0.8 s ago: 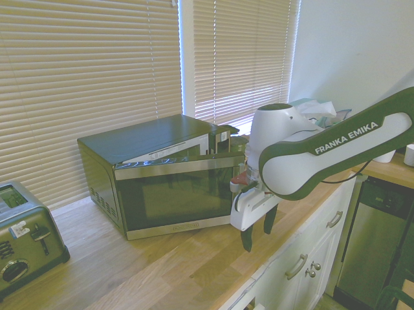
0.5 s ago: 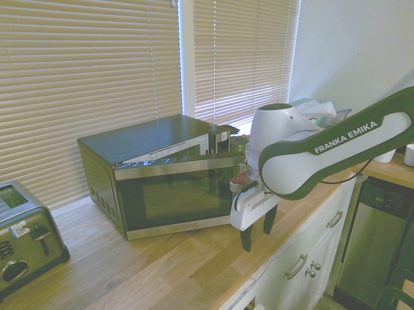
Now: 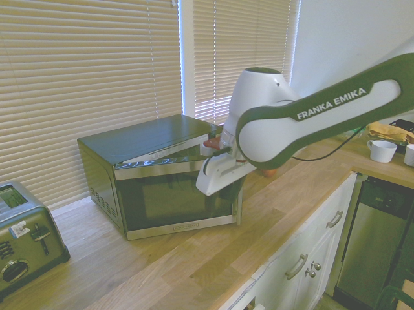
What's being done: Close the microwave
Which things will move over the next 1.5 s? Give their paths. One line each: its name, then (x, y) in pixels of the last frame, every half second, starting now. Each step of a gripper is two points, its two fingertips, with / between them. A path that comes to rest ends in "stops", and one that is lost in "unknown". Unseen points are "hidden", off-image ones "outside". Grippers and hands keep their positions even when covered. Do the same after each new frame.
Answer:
microwave door: (180, 196) (177, 193) (167, 185) (162, 183)
gripper: (231, 200)/(211, 213) (212, 175)/(191, 183) (200, 164)/(180, 169) (205, 171)/(184, 176)

